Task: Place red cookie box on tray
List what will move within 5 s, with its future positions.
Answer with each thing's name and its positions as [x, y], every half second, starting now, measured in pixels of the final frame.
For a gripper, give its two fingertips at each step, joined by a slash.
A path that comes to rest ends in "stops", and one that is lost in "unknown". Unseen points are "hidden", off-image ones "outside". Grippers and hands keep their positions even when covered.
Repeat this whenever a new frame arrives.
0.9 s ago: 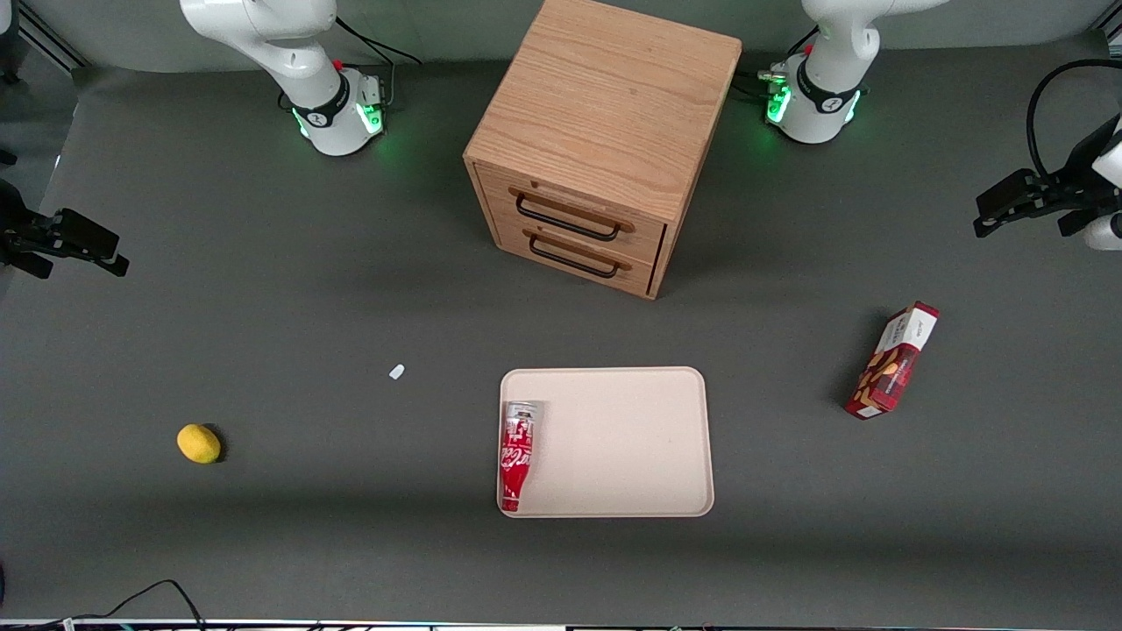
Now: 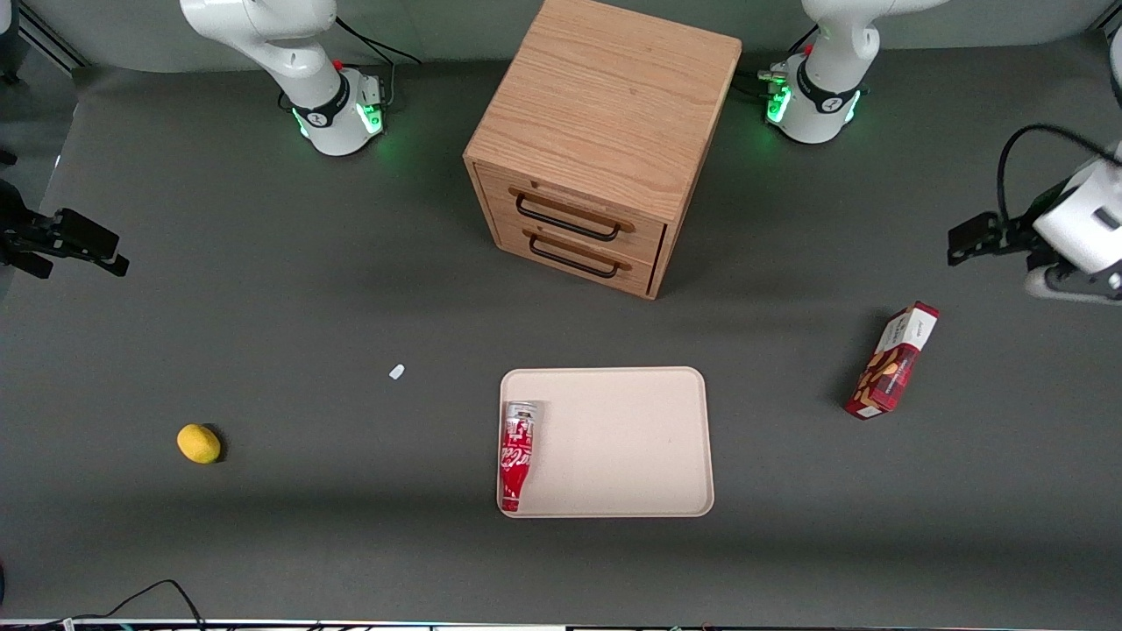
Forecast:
red cookie box: [892, 361] [892, 361] [892, 361] [892, 361] [892, 361] [894, 361] [903, 363] [902, 366] [832, 382] [788, 397] [744, 412]
gripper: [952, 260]/[1025, 266] [893, 321]/[954, 333] [865, 345]/[917, 368] [877, 360]/[926, 385] [870, 354]/[915, 377] [885, 364]/[895, 369] [896, 366]/[903, 370] [899, 371]/[908, 373] [817, 393]/[826, 393] [750, 415]/[758, 415] [726, 423]/[734, 424]

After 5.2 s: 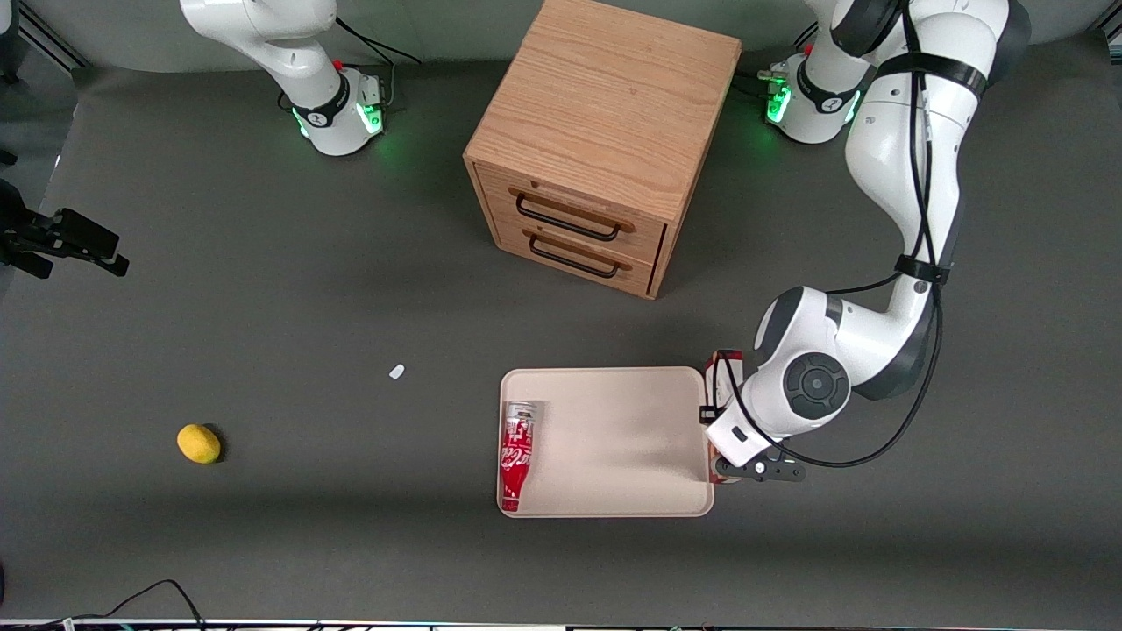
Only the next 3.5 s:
red cookie box: [728, 417] [713, 419] [697, 419] stops
gripper: [723, 424]/[731, 425] [709, 428]/[716, 428] [693, 427]/[700, 427] [691, 428]/[700, 428] [673, 436]/[720, 437] [704, 430]/[760, 428] [812, 374]/[874, 369] [933, 279]/[1006, 280]

